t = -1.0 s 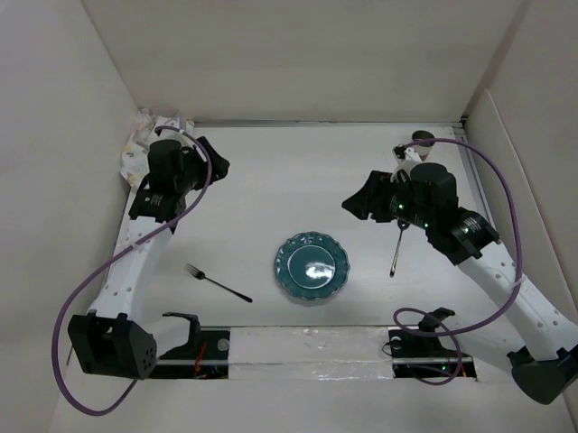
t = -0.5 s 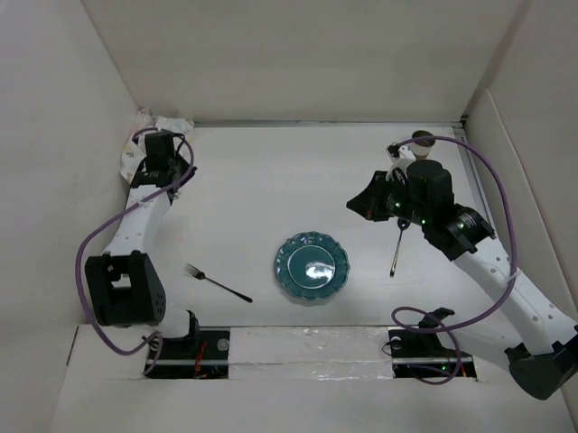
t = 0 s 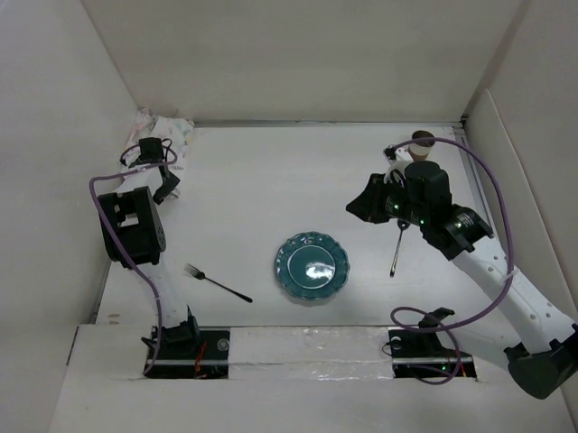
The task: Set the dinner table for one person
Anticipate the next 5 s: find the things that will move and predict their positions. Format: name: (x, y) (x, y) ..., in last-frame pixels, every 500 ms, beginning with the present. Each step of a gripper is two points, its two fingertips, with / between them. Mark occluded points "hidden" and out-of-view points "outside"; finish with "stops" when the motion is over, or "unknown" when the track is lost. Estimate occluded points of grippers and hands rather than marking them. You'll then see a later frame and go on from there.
animal-print cloth placemat: (155, 152) (163, 152) (188, 155) (250, 167) (249, 165) (248, 165) (248, 165) (248, 166) (248, 167) (251, 165) (266, 156)
robot's left gripper: (162, 199)/(171, 189) (174, 190)/(177, 188) (245, 170)/(248, 169) (255, 188)/(259, 187) (271, 200)/(282, 200) (274, 207)/(283, 208) (275, 205)/(279, 205) (267, 199)/(269, 199) (239, 180)/(242, 180) (219, 177)/(222, 176) (205, 145)/(208, 144)
robot's right gripper: (346, 206)/(349, 206) (334, 212)/(338, 212) (334, 202)/(334, 202) (340, 195)/(340, 195) (343, 208)/(344, 208) (346, 212)/(349, 213) (347, 216)/(349, 216) (340, 205)/(350, 207) (317, 190)/(329, 194) (321, 182)/(325, 184) (338, 166)/(338, 166)

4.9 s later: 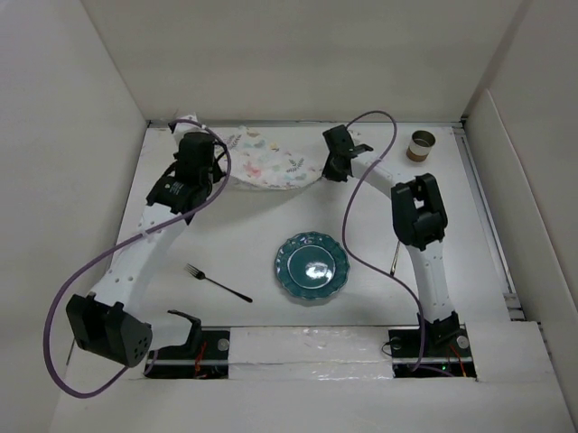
animal-print cloth placemat: (257, 161) (295, 141) (304, 161) (307, 167) (307, 167) (308, 166) (308, 166) (308, 165) (296, 160) (303, 157) (310, 154)
robot's left gripper: (209, 165)/(211, 164) (187, 28)/(189, 26) (226, 149)/(229, 147) (225, 189)/(240, 183) (228, 185)/(237, 182) (231, 176)/(233, 175) (230, 162)/(232, 161) (230, 161)/(233, 160) (221, 123)/(223, 122) (195, 68)/(198, 67) (202, 70)/(204, 68)
robot's right gripper: (331, 177)/(331, 177) (416, 32)/(416, 32) (384, 175)/(384, 175) (364, 193)/(368, 194) (362, 199)/(367, 200) (343, 196)/(359, 200) (321, 206)/(335, 208) (332, 210)/(332, 210) (376, 156)/(376, 156) (427, 101)/(427, 101) (408, 72)/(408, 72)

